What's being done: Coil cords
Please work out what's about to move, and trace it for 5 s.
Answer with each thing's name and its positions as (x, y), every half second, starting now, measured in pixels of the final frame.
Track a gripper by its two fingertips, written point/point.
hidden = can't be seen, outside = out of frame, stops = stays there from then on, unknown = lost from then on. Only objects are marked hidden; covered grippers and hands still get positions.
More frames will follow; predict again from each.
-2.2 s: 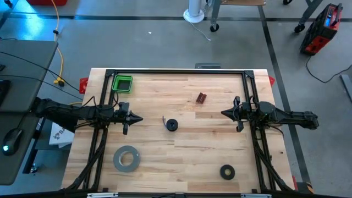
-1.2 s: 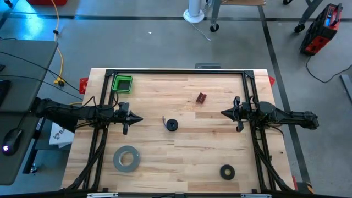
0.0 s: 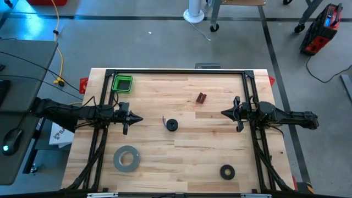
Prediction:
robot's left gripper: (142, 119)/(142, 119) (142, 119)/(142, 119) (142, 119)/(142, 119) (142, 119)/(142, 119) (140, 104)/(140, 104) (148, 111)/(148, 111) (156, 121)/(159, 119) (162, 128)/(167, 126) (164, 125)/(169, 123) (170, 125)/(173, 122) (174, 120)/(175, 120)
robot's right gripper: (221, 113)/(221, 113) (221, 113)/(221, 113) (236, 90)/(236, 90) (225, 85)/(225, 85) (208, 80)/(208, 80) (213, 74)/(213, 74) (219, 95)/(219, 95) (218, 99)/(218, 99) stops

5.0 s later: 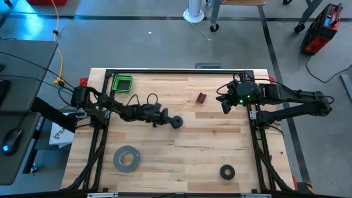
black wire spool: (177, 122) (177, 109) (168, 79) (152, 98) (159, 101) (158, 102) (160, 98) (160, 109) (168, 106) (161, 105) (163, 96)
blue wire: (171, 120) (170, 105) (168, 75) (155, 95) (167, 101) (164, 103) (167, 99) (163, 102) (176, 101) (177, 98) (178, 96)
robot's left gripper: (174, 120)/(175, 120) (172, 108)/(172, 108) (162, 83)/(162, 83) (146, 102)/(146, 102) (153, 98)/(153, 98) (151, 102)/(151, 102) (155, 95)/(155, 95) (153, 108)/(153, 108) (164, 96)/(164, 96) (152, 94)/(152, 94) (155, 104)/(155, 104)
robot's right gripper: (216, 99)/(216, 99) (209, 97)/(209, 97) (195, 95)/(195, 95) (188, 100)/(188, 100) (174, 108)/(174, 107) (174, 118)/(173, 115) (168, 107)/(168, 107) (167, 97)/(167, 97) (166, 99)/(166, 99) (170, 101)/(170, 101) (171, 91)/(171, 91)

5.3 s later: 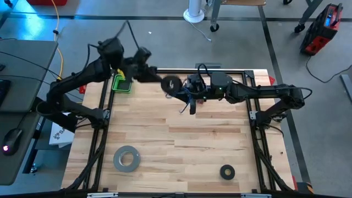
black wire spool: (172, 85) (162, 81) (161, 89) (160, 97) (157, 98) (155, 97) (154, 106) (159, 91) (160, 77) (154, 99) (152, 97)
blue wire: (179, 96) (178, 102) (178, 93) (177, 83) (178, 86) (180, 91) (178, 85) (179, 86) (179, 91) (174, 84) (170, 86)
robot's left gripper: (165, 80)/(165, 80) (156, 79)/(156, 79) (142, 95)/(142, 95) (149, 98)/(149, 98) (160, 69)/(160, 69) (148, 90)/(148, 90) (145, 110)/(145, 110) (158, 75)/(158, 75) (154, 75)/(154, 75) (146, 101)/(146, 101) (144, 87)/(144, 87)
robot's right gripper: (169, 94)/(169, 94) (170, 103)/(170, 103) (173, 90)/(173, 90) (175, 75)/(175, 75) (169, 90)/(169, 90) (177, 85)/(177, 85) (181, 63)/(181, 63) (171, 77)/(171, 77) (172, 90)/(172, 90) (178, 73)/(178, 73) (174, 78)/(174, 78)

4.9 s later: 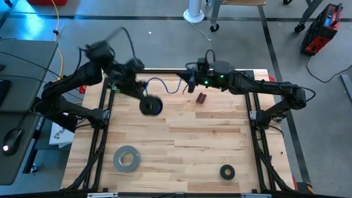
black wire spool: (151, 106) (157, 63) (145, 92) (139, 100) (140, 110) (144, 109) (147, 112) stops
blue wire: (168, 85) (175, 91) (180, 101) (179, 106) (183, 121) (187, 123) stops
robot's left gripper: (145, 98)/(145, 98) (150, 60)/(150, 60) (140, 90)/(140, 90) (136, 99)/(136, 99) (140, 110)/(140, 110) (141, 107)/(142, 107) (136, 111)/(140, 113) (129, 111)/(134, 112) (140, 102)/(142, 109) (145, 100)/(143, 107) (147, 103)/(144, 109)
robot's right gripper: (176, 74)/(176, 74) (173, 97)/(173, 97) (188, 92)/(188, 92) (209, 113)/(209, 113) (215, 133)/(216, 132) (233, 133)/(237, 127) (233, 132)/(237, 127) (236, 138)/(241, 134) (221, 143)/(226, 139) (214, 141)/(218, 138) (212, 141)/(217, 138)

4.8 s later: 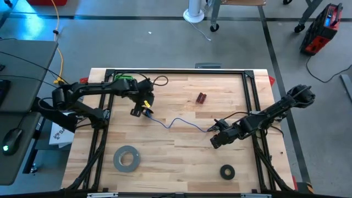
black wire spool: (147, 113) (147, 113) (147, 113) (147, 113) (148, 112) (150, 106) (154, 96) (159, 89) (163, 85) (162, 90) (161, 91)
blue wire: (187, 125) (187, 125) (187, 125) (187, 125) (187, 125) (189, 123) (184, 119) (181, 114) (182, 108) stops
robot's left gripper: (147, 102)/(145, 109) (147, 103)/(144, 109) (147, 104)/(144, 110) (146, 106)/(145, 111) (146, 108)/(146, 109) (149, 101)/(149, 101) (149, 95)/(149, 95) (157, 84)/(157, 84) (158, 84)/(158, 84) (156, 92)/(156, 92) (155, 87)/(155, 87)
robot's right gripper: (213, 141)/(217, 138) (212, 140)/(217, 137) (212, 140)/(216, 137) (212, 140)/(216, 137) (211, 139)/(215, 136) (201, 137)/(204, 132) (186, 108)/(188, 102) (176, 101)/(177, 93) (172, 89)/(176, 83) (169, 90)/(172, 86) (174, 88)/(176, 84)

